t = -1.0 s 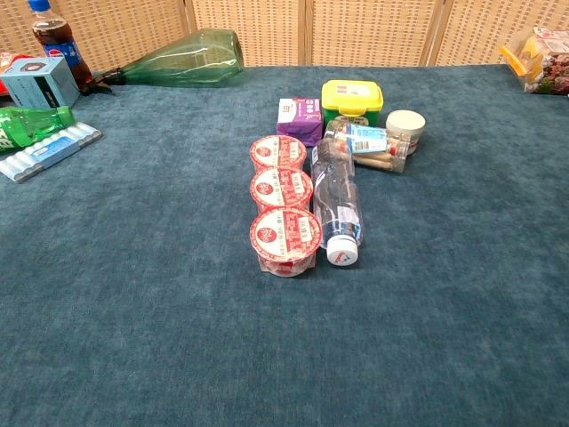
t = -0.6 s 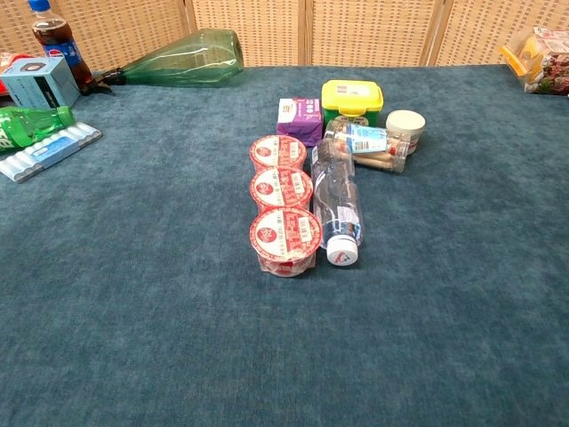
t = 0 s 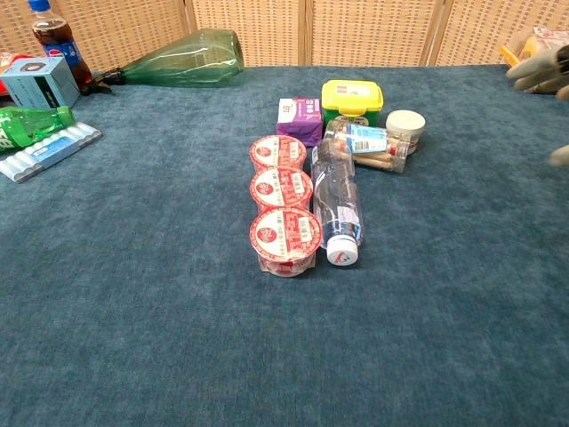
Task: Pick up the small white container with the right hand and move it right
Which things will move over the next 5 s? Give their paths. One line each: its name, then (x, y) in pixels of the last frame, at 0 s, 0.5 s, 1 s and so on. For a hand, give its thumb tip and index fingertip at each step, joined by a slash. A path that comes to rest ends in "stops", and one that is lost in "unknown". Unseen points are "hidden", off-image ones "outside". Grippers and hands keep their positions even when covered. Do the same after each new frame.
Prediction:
small white container: (404, 133) (404, 133) (404, 133) (404, 133) hidden (403, 134) (403, 134) (431, 126) stops
clear jar with blue label: (366, 145) (366, 145) (366, 145) (353, 148) (334, 151) stops
clear water bottle with white cap: (337, 200) (337, 200) (337, 200) (338, 209) (338, 224) stops
right robot hand: (551, 159)/(508, 75) (470, 173)/(430, 107) (427, 170)/(398, 115) (398, 187)/(369, 131) (376, 202)/(343, 141) (385, 180)/(354, 124) (360, 170)/(336, 124) (388, 151)/(370, 113) (420, 128)/(403, 80) (421, 120)/(406, 62) (422, 131)/(406, 74)

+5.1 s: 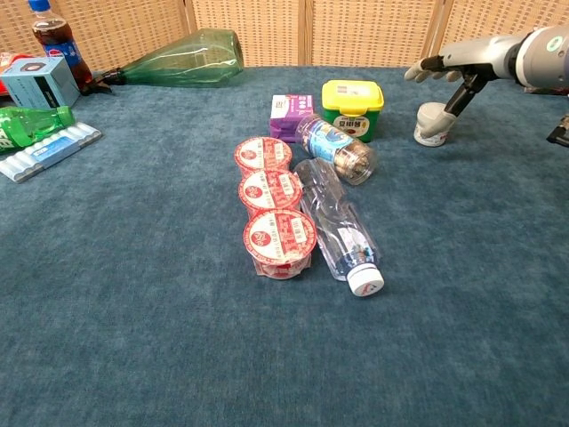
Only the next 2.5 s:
small white container: (434, 125) (434, 125) (442, 130) (454, 102) (472, 43) (485, 7)
right robot hand: (422, 134)/(406, 77) (429, 141)/(405, 82) (430, 137)/(414, 97) (443, 108)/(438, 83) (464, 45)/(458, 26) (482, 4)/(472, 0)

